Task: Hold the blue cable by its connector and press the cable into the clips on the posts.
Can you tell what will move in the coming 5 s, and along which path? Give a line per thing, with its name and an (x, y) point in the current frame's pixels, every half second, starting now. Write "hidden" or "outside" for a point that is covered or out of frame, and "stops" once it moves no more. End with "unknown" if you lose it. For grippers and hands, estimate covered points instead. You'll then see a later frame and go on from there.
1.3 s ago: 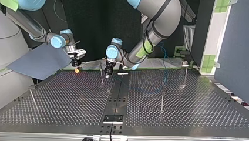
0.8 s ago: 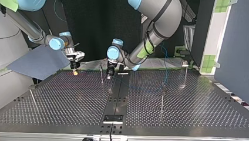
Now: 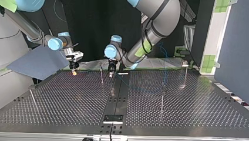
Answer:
robot's left gripper: (111, 75) (107, 66) (106, 60) (104, 55) (100, 58) (100, 59) (102, 59) (105, 59) (105, 59) (103, 56) (106, 57)

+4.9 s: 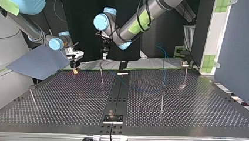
blue cable: (133, 88) (133, 88) (133, 87) (133, 82) (131, 78) (130, 75) stops
robot's left gripper: (105, 57) (108, 57) (110, 54) (115, 49) (121, 44) (128, 36) (131, 33) stops
robot's right gripper: (78, 70) (78, 70) (77, 70) (69, 71) (61, 76) (55, 81) stops

